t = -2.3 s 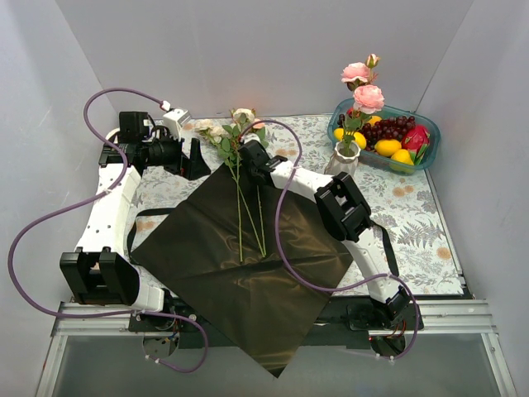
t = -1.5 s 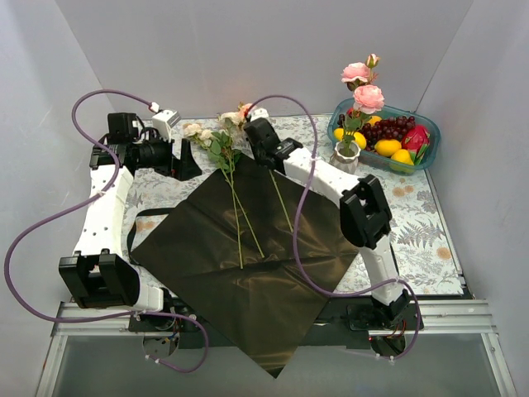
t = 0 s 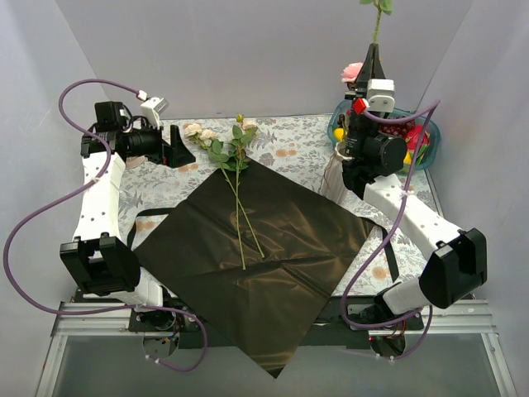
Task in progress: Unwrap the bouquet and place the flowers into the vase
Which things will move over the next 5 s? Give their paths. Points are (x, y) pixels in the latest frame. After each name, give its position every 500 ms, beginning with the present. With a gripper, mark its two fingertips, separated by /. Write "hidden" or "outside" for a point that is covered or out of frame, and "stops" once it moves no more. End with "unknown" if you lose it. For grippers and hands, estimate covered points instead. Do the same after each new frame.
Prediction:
peach rose stem: (370, 58) (360, 65) (307, 82) (246, 100) (242, 99) (254, 94) (287, 90) (325, 58) (357, 44) (383, 56) (373, 64)
robot's left gripper: (177, 152)/(196, 159) (178, 144)/(196, 151) (232, 121)/(248, 136) (239, 101)/(258, 115) (245, 105)/(263, 118) (244, 104)/(262, 118) (240, 103)/(260, 117) (204, 82)/(234, 91) (200, 94)/(227, 102) (209, 130)/(232, 136) (209, 129)/(233, 136)
robot's right gripper: (373, 45)/(375, 45) (364, 54)/(366, 54) (318, 93)/(319, 91) (270, 135)/(271, 134) (254, 139)/(254, 138) (251, 132)/(252, 131) (251, 127)/(252, 127) (299, 89)/(300, 88) (334, 72)/(335, 71) (367, 92)/(369, 92) (361, 110)/(363, 109)

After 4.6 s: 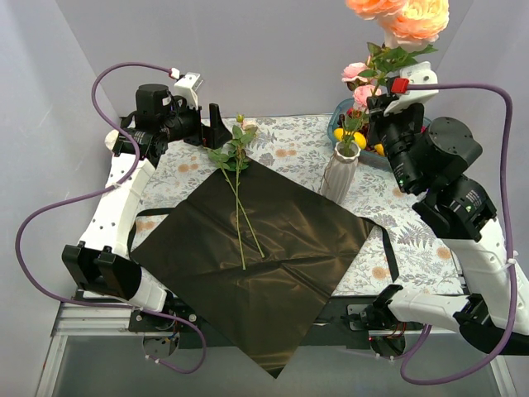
peach rose stem: (390, 60) (366, 66) (368, 70) (370, 74) (357, 82) (339, 87) stops
white rose stem with pink sprig: (239, 187) (239, 187) (239, 187) (239, 187) (239, 187) (239, 187) (239, 187) (239, 187) (239, 187) (240, 187) (249, 150)
robot's left gripper: (209, 129)/(232, 136) (209, 129)/(233, 136) (208, 129)/(232, 137) (207, 129)/(231, 138) (206, 129)/(230, 138) (192, 120)/(219, 124) (185, 121)/(213, 124) (185, 132)/(212, 138) (184, 130)/(211, 138) (186, 134)/(213, 142) (186, 134)/(213, 143)
robot's right gripper: (370, 98)/(371, 98) (361, 109)/(363, 109) (356, 110)/(358, 110) (347, 120)/(361, 119) (357, 94)/(381, 92) (306, 90)/(330, 73) (243, 183)/(256, 175) (233, 183)/(247, 178) (235, 185)/(246, 182) (236, 184)/(243, 182) (244, 181)/(245, 181)

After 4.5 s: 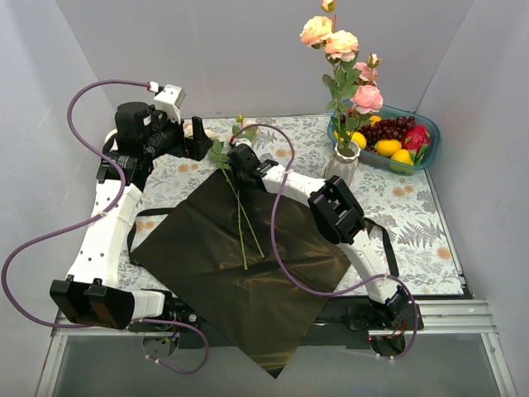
white rose stem with pink sprig: (240, 187) (250, 147) (260, 108) (274, 97) (251, 105) (217, 114) (213, 110) (210, 108) (211, 108) (214, 111) (217, 110)
robot's left gripper: (186, 134)/(213, 142) (186, 134)/(213, 143) (179, 118)/(207, 126) (180, 113)/(208, 122) (204, 113)/(226, 120) (204, 113)/(227, 121) (201, 111)/(225, 121) (200, 114)/(223, 127) (196, 110)/(221, 120) (197, 112)/(222, 124) (197, 115)/(221, 129)
robot's right gripper: (237, 183)/(243, 182) (245, 181)/(246, 181) (251, 112)/(252, 112) (310, 61)/(311, 61) (234, 128)/(235, 127) (224, 121)/(224, 120) (215, 121)/(216, 121) (212, 119)/(213, 119) (211, 120)/(212, 120) (208, 123)/(210, 122) (206, 127)/(206, 127)

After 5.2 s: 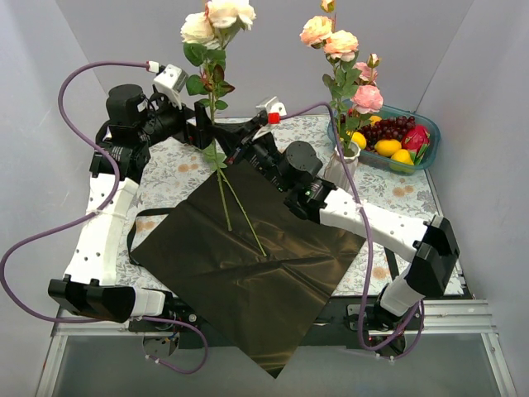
white rose stem with pink sprig: (217, 106) (342, 62) (363, 65) (375, 76) (371, 102) (365, 109) (365, 109) (378, 115) (394, 122) (405, 114) (405, 108)
robot's left gripper: (198, 114)/(223, 128) (188, 114)/(216, 124) (192, 120)/(219, 130) (195, 121)/(221, 132) (194, 123)/(221, 133) (192, 119)/(219, 128) (191, 119)/(218, 128) (177, 108)/(204, 111) (146, 114)/(174, 110) (137, 119)/(165, 114) (150, 133)/(175, 130)
robot's right gripper: (212, 124)/(212, 124) (336, 60)/(336, 60) (374, 52)/(374, 52) (370, 71)/(370, 71) (351, 84)/(374, 80) (347, 87)/(368, 86) (384, 90)/(422, 95) (339, 77)/(374, 57) (206, 159)/(228, 139) (224, 189)/(240, 177) (221, 185)/(233, 176)

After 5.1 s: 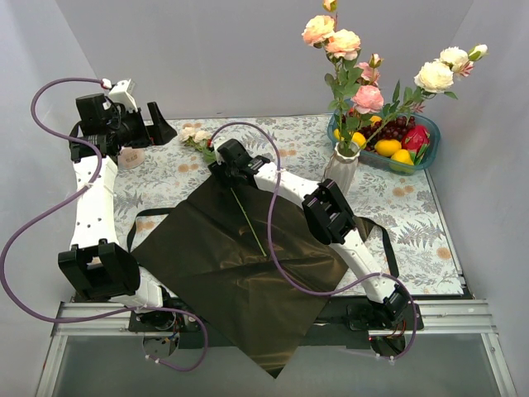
cream rose stem: (226, 186) (226, 186) (226, 175) (246, 124) (309, 67) (361, 64) (367, 68) (366, 76) (352, 93) (338, 109) (329, 120)
robot's left gripper: (152, 135)/(176, 132) (154, 132)/(177, 130) (153, 130)/(177, 128) (136, 93)/(165, 95) (148, 114)/(173, 112) (156, 120)/(179, 121) (159, 119)/(181, 121) (160, 118)/(181, 120) (159, 116)/(180, 117) (159, 130)/(181, 129) (158, 146)/(181, 145)
robot's right gripper: (221, 185)/(233, 177) (224, 185)/(233, 179) (230, 182)/(230, 182) (238, 115)/(238, 115) (339, 45)/(339, 45) (367, 59)/(367, 59) (383, 59)/(383, 59) (365, 64)/(365, 64) (344, 104)/(375, 100) (350, 128)/(386, 124) (346, 177)/(379, 178)

